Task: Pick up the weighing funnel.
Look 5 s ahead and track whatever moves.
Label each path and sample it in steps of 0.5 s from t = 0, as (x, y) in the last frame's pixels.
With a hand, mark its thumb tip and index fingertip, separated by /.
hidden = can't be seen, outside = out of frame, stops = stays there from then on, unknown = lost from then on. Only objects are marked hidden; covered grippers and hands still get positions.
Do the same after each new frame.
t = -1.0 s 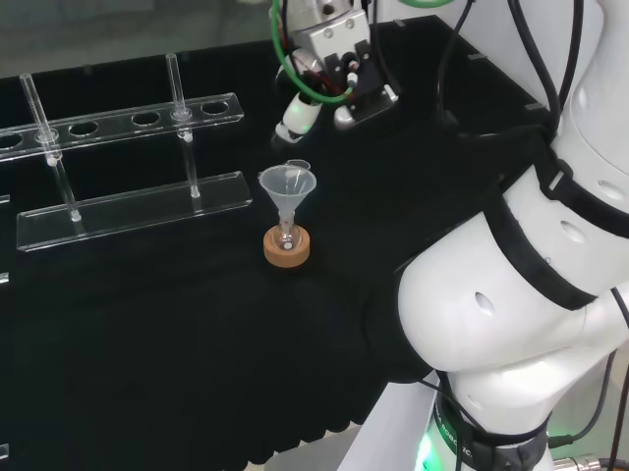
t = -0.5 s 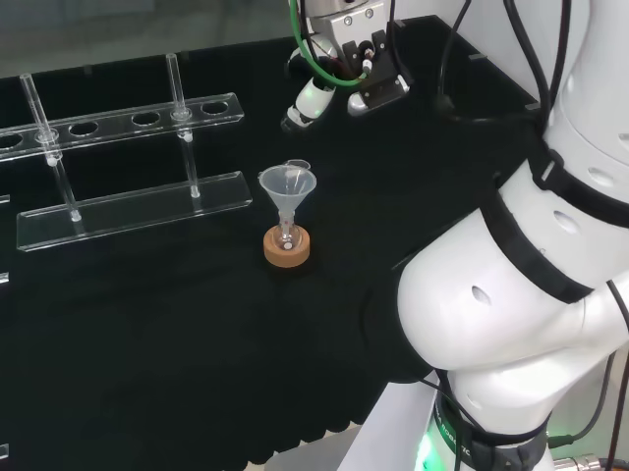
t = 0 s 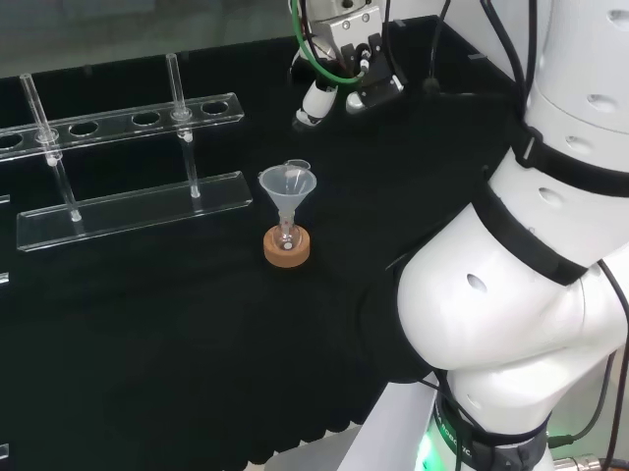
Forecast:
five-fingered robot hand: (298, 127)/(294, 80) (302, 132)/(295, 93) (302, 155)/(296, 119) (304, 166)/(294, 139) (303, 171)/(293, 147) (303, 174)/(293, 151) (302, 176)/(292, 153) (302, 176)/(292, 156) (303, 177)/(292, 160) (304, 175)/(294, 158) (305, 171)/(296, 155)

